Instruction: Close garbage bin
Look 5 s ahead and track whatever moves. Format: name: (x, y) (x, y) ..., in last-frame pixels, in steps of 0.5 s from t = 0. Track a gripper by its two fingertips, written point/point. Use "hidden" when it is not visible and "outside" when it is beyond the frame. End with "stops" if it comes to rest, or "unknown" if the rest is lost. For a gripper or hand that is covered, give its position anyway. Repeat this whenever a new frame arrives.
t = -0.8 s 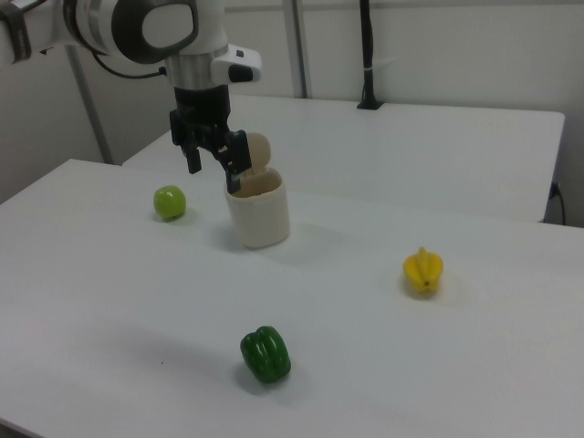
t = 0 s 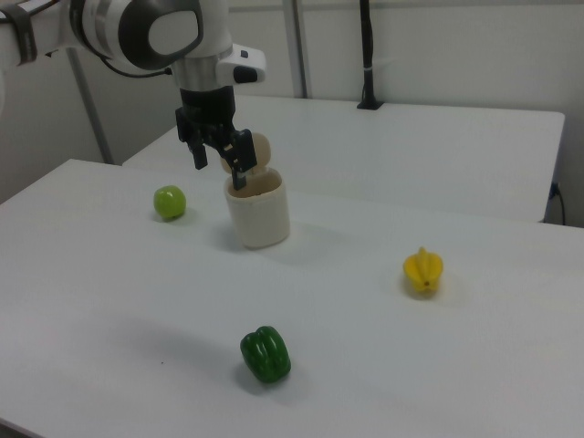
beige bin lid: (245, 154) (245, 154) (245, 154) (245, 154) (245, 154) (246, 155) (247, 160) (249, 166) (250, 172) (252, 176) (253, 181)
gripper: (239, 186)/(205, 167) (236, 188)/(210, 174) (226, 182)/(226, 182) (241, 151)/(241, 151) (248, 123)/(248, 123) (245, 118)/(245, 118) (240, 125)/(240, 125) (244, 141)/(243, 141) (252, 169)/(251, 169) (260, 188)/(260, 188) (260, 191)/(260, 191)

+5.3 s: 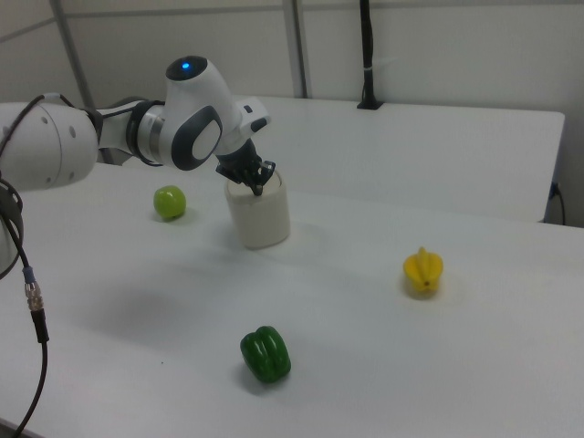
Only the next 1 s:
gripper: (260, 191)/(260, 191) (247, 199)/(244, 198) (232, 195)/(198, 184)

